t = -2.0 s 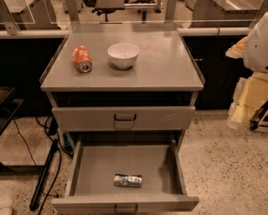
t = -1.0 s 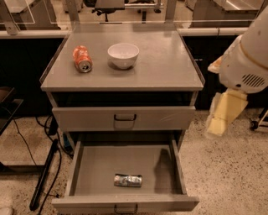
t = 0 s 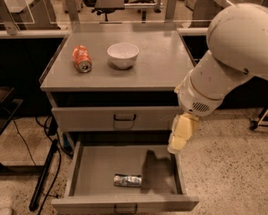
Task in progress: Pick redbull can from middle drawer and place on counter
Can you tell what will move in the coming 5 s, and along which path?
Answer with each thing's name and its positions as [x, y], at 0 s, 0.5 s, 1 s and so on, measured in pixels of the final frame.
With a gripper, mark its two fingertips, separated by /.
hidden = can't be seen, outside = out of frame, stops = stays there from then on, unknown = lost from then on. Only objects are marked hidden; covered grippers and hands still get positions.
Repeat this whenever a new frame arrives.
robot gripper: [173, 151]/[175, 90] [154, 164]/[158, 108] [148, 168]/[152, 114] [140, 171]/[145, 121] [134, 172]/[139, 125] [134, 171]/[140, 125] [137, 170]/[141, 126] [137, 171]/[141, 127] [135, 173]/[139, 130] [132, 177]/[136, 135] [129, 182]/[132, 143]

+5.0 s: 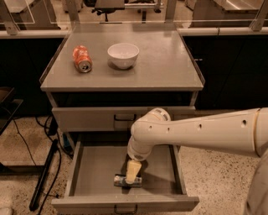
robot gripper: [129, 182]/[132, 143] [128, 184]/[132, 145] [128, 186]/[131, 148] [127, 188]/[131, 151] [126, 190]/[130, 154] [127, 190]/[131, 155] [128, 191]/[133, 156] [128, 192]/[133, 157] [128, 192]/[133, 159] [129, 193]/[133, 161] [129, 193]/[134, 163]

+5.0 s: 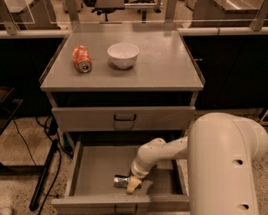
silver redbull can: [128, 182] [128, 176] [127, 174] [127, 174] [127, 174] [131, 172] [135, 170] [146, 163] [148, 161] [153, 151] [156, 142]
robot gripper: [129, 193]/[134, 163] [130, 184]/[133, 167] [130, 182]/[133, 170] [130, 182]/[133, 170] [131, 183]/[134, 170] [134, 182]/[137, 169] [139, 180]/[142, 167] [150, 174]/[153, 161] [152, 171]/[155, 158] [156, 162]/[160, 148] [159, 154]/[163, 140]

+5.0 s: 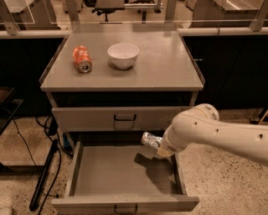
silver redbull can: [156, 142] [161, 131] [164, 133] [167, 132] [168, 128] [176, 112] [178, 105] [184, 95] [184, 79] [183, 66] [184, 63]
robot gripper: [159, 154]/[163, 140] [164, 142]/[168, 128] [167, 145]/[172, 130] [171, 145]/[175, 130] [172, 140]/[176, 125] [180, 125]/[184, 109] [182, 118]/[186, 102] [187, 109]/[191, 92] [187, 93]/[192, 76] [186, 79]/[190, 63] [187, 77]/[191, 60]

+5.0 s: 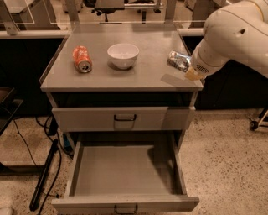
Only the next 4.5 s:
silver redbull can: [184, 63] [177, 55] [172, 51] [170, 47] [165, 45] [167, 54] [168, 63] [169, 64] stops
robot gripper: [187, 77]/[191, 60] [180, 69]/[184, 52] [175, 64]/[180, 48] [173, 60]/[177, 44] [168, 57]/[172, 41] [170, 65]/[174, 50] [171, 73]/[175, 58] [172, 74]/[175, 60] stops

